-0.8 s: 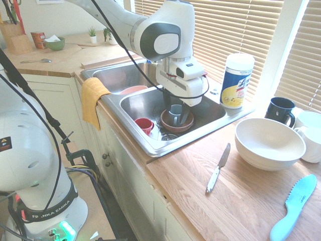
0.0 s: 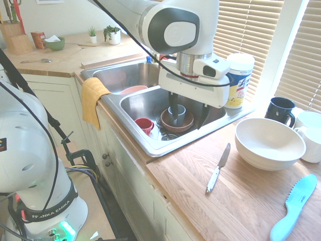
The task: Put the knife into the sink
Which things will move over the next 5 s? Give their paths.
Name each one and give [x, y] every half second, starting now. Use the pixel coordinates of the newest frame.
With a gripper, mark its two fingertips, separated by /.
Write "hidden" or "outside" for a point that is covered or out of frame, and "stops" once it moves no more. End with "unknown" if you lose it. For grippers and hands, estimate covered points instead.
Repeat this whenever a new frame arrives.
white-handled table knife: [219, 168] [219, 168] [219, 168] [219, 167] [218, 166] [217, 165] [216, 164] [197, 135] [180, 113] [172, 113] [170, 123]
robot gripper: [175, 119]/[199, 129] [181, 139]/[205, 151] [187, 159]/[212, 173] [192, 175]/[217, 190] [197, 176]/[214, 187] [201, 177]/[211, 184] [204, 177]/[209, 182] [185, 143]/[190, 147] [167, 118]/[171, 122] [156, 118]/[159, 123] [155, 133]/[158, 137]

